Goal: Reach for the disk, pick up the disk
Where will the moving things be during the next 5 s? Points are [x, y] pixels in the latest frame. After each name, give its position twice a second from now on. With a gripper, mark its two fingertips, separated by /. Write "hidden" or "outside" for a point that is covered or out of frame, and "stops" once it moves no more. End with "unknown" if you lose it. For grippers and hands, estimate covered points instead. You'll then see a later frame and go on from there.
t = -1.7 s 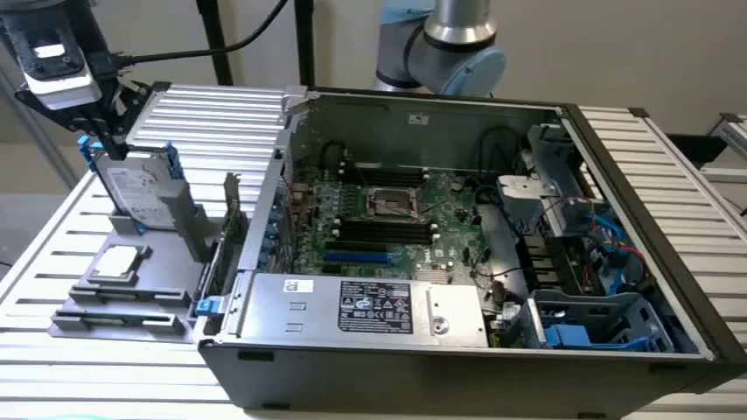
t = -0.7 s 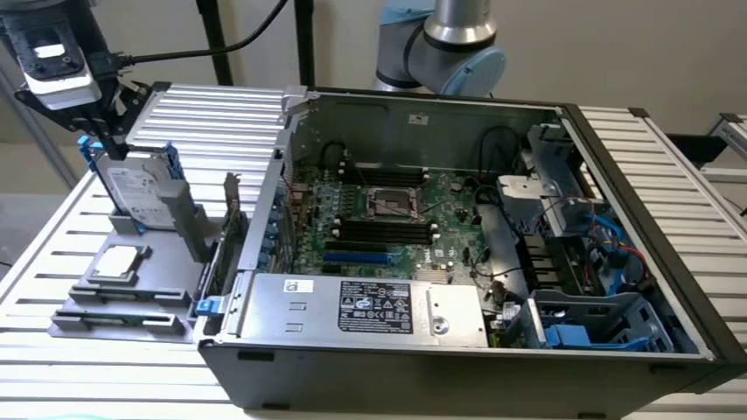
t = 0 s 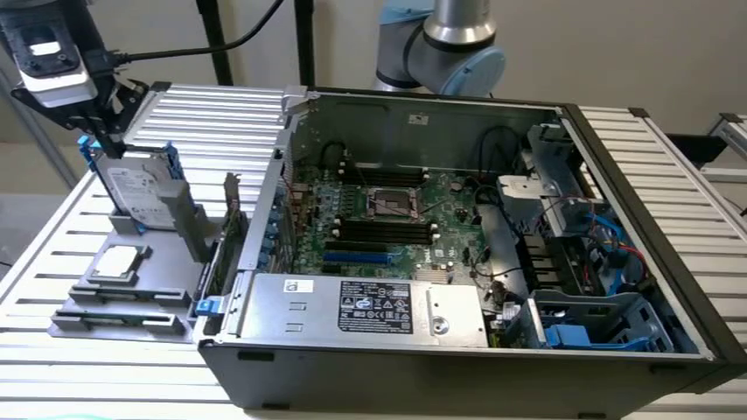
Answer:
black two-finger gripper: [112, 156]/[119, 155] [103, 151]/[110, 149] [97, 145]/[104, 144] [92, 139]/[99, 138] stops

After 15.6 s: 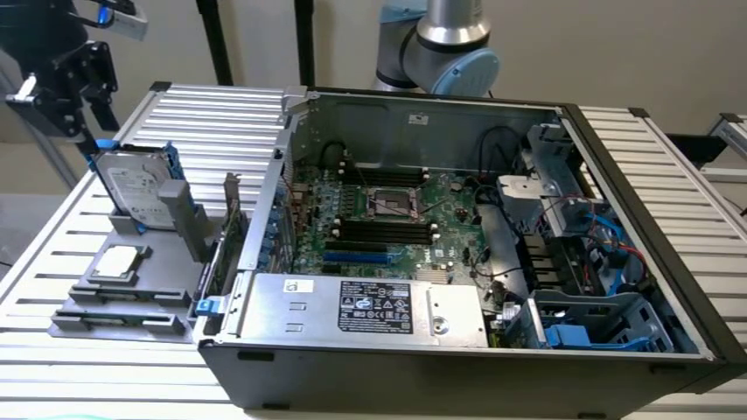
black two-finger gripper: [91, 154]/[111, 131] [94, 158]/[114, 136] [97, 163]/[117, 140] [100, 168]/[119, 144] [102, 172]/[121, 148] [105, 175]/[123, 152] [106, 177]/[125, 154] [108, 179]/[126, 155] [109, 179]/[125, 157] [109, 179]/[123, 160] [110, 178]/[121, 162]

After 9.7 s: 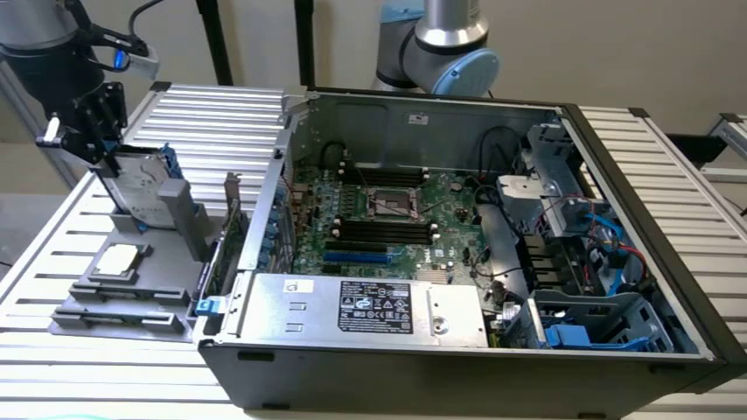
hard disk in blue caddy: [142, 187] [140, 182] [136, 173] [132, 161] [133, 147] [135, 133] [136, 119] [137, 104] [149, 91] [162, 82] [177, 75]
black two-finger gripper: [111, 177]/[117, 168] [108, 171]/[113, 161] [102, 160]/[108, 151] [96, 147]/[102, 138] [95, 131]/[101, 122] [95, 116]/[100, 107] [94, 100]/[100, 91] [93, 85]/[99, 75] [104, 72]/[110, 63] [118, 60]/[122, 51] [134, 53]/[138, 44]

